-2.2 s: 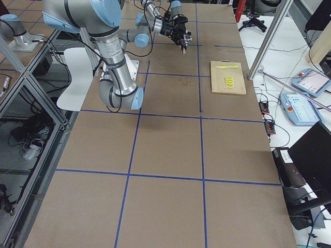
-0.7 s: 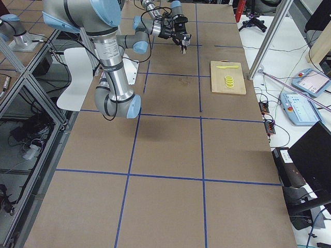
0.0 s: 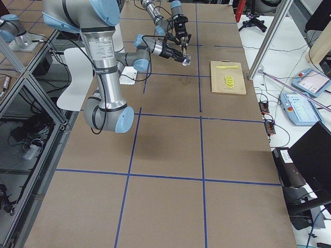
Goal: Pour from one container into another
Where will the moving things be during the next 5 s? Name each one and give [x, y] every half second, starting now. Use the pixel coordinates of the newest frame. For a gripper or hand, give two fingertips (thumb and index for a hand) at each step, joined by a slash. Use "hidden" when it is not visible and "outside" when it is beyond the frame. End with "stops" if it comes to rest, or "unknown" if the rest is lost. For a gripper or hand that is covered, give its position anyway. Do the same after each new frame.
small clear glass cup: [187, 60] [185, 85] [183, 108] [182, 114] [181, 116] [180, 115] stops
robot's right gripper: [188, 59]/[190, 62] [186, 81]/[187, 86] [185, 105]/[186, 111] [184, 112]/[185, 118] [183, 113]/[184, 119] [182, 112]/[183, 118] [181, 112]/[182, 117] [181, 112]/[182, 117] [181, 112]/[182, 118] [179, 110]/[181, 119] [179, 105]/[181, 115]

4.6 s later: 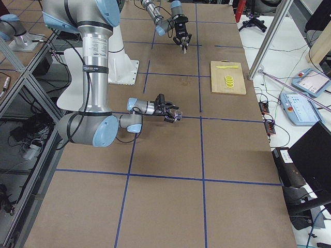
metal jigger: [184, 45] [184, 45] [184, 45] [184, 45] [184, 45] [185, 45] [186, 44] [188, 36] [190, 26] [192, 21] [195, 18]
robot's left gripper: [186, 51]/[184, 52] [187, 51]/[184, 52] [187, 51]/[184, 52] [187, 51]/[184, 52] [187, 51]/[184, 52] [187, 51]/[184, 52] [188, 50]/[185, 51] [192, 44]/[189, 45] [193, 33]/[191, 34] [198, 22]/[197, 23] [202, 19]/[202, 20]
robot's right gripper: [179, 109]/[181, 119] [180, 104]/[181, 114] [183, 99]/[185, 109] [194, 100]/[197, 110] [204, 110]/[208, 122] [200, 130]/[206, 144] [182, 158]/[187, 175] [176, 162]/[179, 180] stops

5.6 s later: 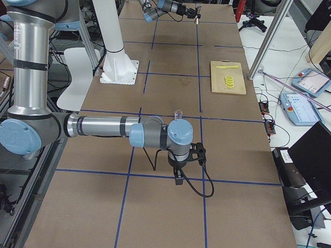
metal jigger: [198, 15] [195, 18] [192, 22] [189, 23] [187, 24] [184, 27] [181, 31] [179, 33] [178, 34] stops
robot's left gripper: [201, 18]/[201, 19] [199, 22]/[199, 23] [194, 27]/[194, 28] [193, 25]/[193, 26] [190, 27]/[190, 28] [186, 31]/[187, 32] [184, 34]/[184, 35] [182, 36]/[182, 37] stops

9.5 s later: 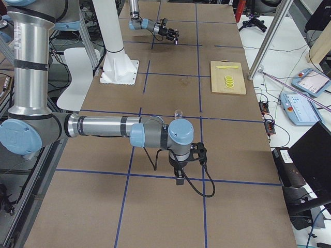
robot's left gripper: [179, 37]/[178, 41] [179, 36]/[178, 41] [179, 33]/[178, 38] [180, 29]/[178, 34] [182, 25]/[179, 29] [192, 19]/[187, 25] [203, 9]/[197, 16] outside/[200, 1] outside outside/[186, 2] outside/[188, 1]

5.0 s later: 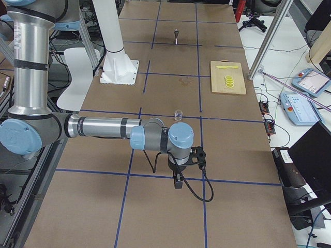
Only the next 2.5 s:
white paper towel: hidden [263, 16] [258, 23] [253, 31] [250, 36] [250, 36]
human hand: outside [263, 9]/[260, 14] [268, 10]/[265, 14] [274, 10]/[271, 13] [281, 12]/[280, 14] [290, 15]/[291, 18]

